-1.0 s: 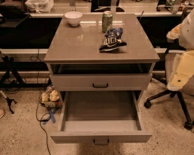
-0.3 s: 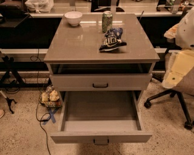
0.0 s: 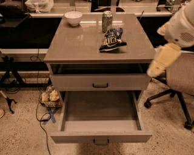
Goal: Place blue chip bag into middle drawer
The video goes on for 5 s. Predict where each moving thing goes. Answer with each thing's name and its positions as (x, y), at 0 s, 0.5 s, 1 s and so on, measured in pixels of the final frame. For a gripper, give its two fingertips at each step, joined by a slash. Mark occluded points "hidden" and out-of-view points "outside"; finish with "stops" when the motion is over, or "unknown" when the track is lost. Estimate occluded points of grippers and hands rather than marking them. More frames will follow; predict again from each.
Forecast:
blue chip bag: (113, 40) (113, 40) (113, 40) (113, 40) (113, 40) (112, 40) (114, 38) (124, 41) (133, 43) (137, 51) (145, 77)
robot gripper: (152, 76)/(149, 73) (129, 57)/(127, 55) (111, 45)/(109, 43) (104, 44)/(103, 41) (101, 44)/(101, 41) (105, 44)/(105, 42) (112, 42)/(112, 41) (125, 46)/(124, 44) (138, 51)/(137, 48) (142, 58)/(141, 56) (150, 82)/(149, 80)

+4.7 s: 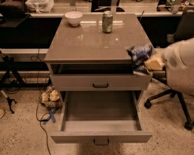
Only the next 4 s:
blue chip bag: (141, 59) (147, 85) (149, 96) (147, 101) (141, 113) (129, 122) (124, 125) (123, 125) (125, 123)
robot gripper: (146, 65)/(145, 63) (152, 90)/(151, 88) (153, 100)/(152, 98) (150, 105)/(149, 103) (142, 116)/(141, 114) (129, 125)/(128, 123) (123, 128)/(122, 126) (119, 129)/(118, 126) (115, 128)/(112, 124)

